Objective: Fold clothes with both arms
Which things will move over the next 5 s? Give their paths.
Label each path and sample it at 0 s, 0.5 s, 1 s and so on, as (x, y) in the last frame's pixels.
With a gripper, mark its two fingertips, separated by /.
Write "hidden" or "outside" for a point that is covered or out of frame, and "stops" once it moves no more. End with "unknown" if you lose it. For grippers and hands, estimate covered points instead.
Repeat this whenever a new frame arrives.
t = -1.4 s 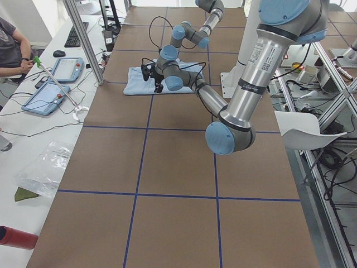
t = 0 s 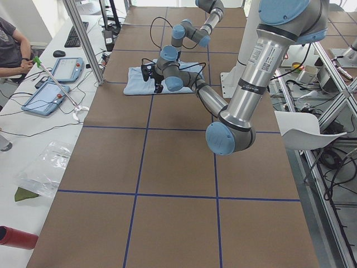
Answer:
robot's left gripper: (155, 92)/(152, 79) (155, 92)/(152, 79) (155, 92)/(152, 79) (155, 91)/(152, 78) (155, 90)/(152, 77) (155, 90)/(152, 77) (156, 90)/(153, 77) (169, 89)/(164, 76) (180, 86)/(175, 75) (192, 89)/(185, 79) (200, 89)/(192, 80)
robot's right gripper: (174, 70)/(172, 68) (175, 71)/(173, 69) (175, 71)/(174, 69) (174, 68)/(174, 68) (174, 60)/(174, 59) (175, 57)/(174, 54) (175, 56)/(171, 49) (177, 52)/(175, 46) (179, 49)/(177, 44) stops

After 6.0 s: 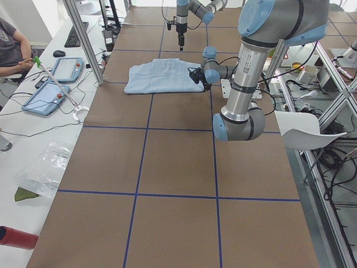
robot's left gripper: (204, 91)/(198, 83) (204, 91)/(198, 85) (205, 91)/(200, 85) (205, 92)/(200, 86) (204, 91)/(201, 87) (204, 91)/(201, 87) (203, 87)/(203, 87) (203, 84)/(203, 84) stops
robot's right gripper: (181, 51)/(180, 45) (181, 51)/(180, 45) (181, 50)/(180, 45) (181, 50)/(180, 45) (181, 50)/(180, 45) (181, 50)/(180, 45) (181, 50)/(180, 45) (184, 54)/(185, 49) (190, 63)/(195, 58) (193, 68)/(199, 61) (195, 69)/(201, 62)

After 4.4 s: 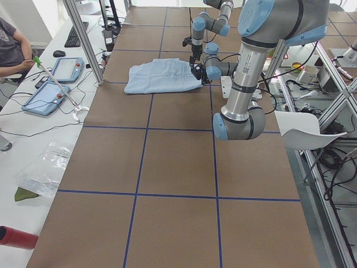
light blue shirt: (165, 76) (165, 76) (165, 76) (165, 76) (165, 76) (165, 76) (165, 76) (165, 76) (167, 76) (172, 76) (176, 76)
robot's left gripper: (203, 84)/(203, 84) (203, 84)/(203, 84) (203, 83)/(203, 83) (203, 83)/(203, 83) (203, 84)/(203, 84) (203, 84)/(203, 84) (203, 84)/(203, 84) (203, 84)/(203, 84) (203, 84)/(203, 84) (204, 82)/(204, 82) (210, 77)/(210, 77)
robot's right gripper: (193, 67)/(198, 61) (195, 69)/(200, 62) (196, 70)/(201, 63) (197, 70)/(202, 64) (197, 70)/(202, 64) (198, 70)/(202, 65) (199, 70)/(201, 67) (200, 69)/(200, 68) (200, 68)/(200, 68) (201, 65)/(201, 65) (207, 60)/(207, 60)

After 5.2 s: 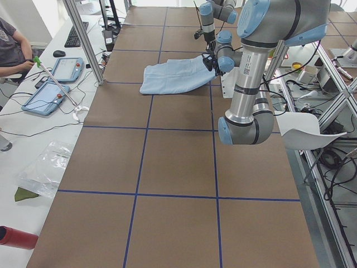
robot's left gripper: (217, 75)/(217, 75) (228, 69)/(228, 69) (208, 68)/(207, 68) (179, 77)/(179, 77) (169, 82)/(169, 82) (161, 83)/(161, 83) (159, 86)/(159, 85) (160, 90)/(156, 80) (159, 93)/(155, 81) (158, 96)/(154, 84) (158, 96)/(154, 85)
robot's right gripper: (213, 57)/(213, 57) (217, 54)/(217, 54) (202, 52)/(202, 52) (184, 56)/(184, 56) (170, 60)/(170, 60) (165, 65)/(165, 65) (164, 67)/(164, 66) (160, 68)/(164, 64) (169, 73)/(173, 67) (178, 77)/(180, 69) (175, 80)/(177, 71)

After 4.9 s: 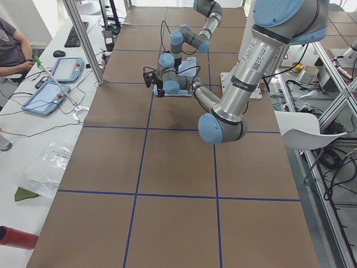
robot's left gripper: (158, 96)/(154, 85) (158, 97)/(154, 85) (159, 96)/(155, 85) (159, 95)/(155, 83) (155, 103)/(154, 90) (141, 130)/(145, 116) (143, 166)/(148, 149) (144, 179)/(149, 160) (151, 190)/(154, 171) (160, 189)/(163, 170) (163, 194)/(167, 174)
robot's right gripper: (175, 79)/(177, 71) (169, 77)/(171, 69) (161, 75)/(162, 67) (153, 69)/(154, 61) (147, 47)/(148, 41) (151, 27)/(151, 21) (165, 15)/(164, 10) (172, 10)/(171, 5) (173, 8)/(174, 3) (175, 4)/outside (178, 4)/outside

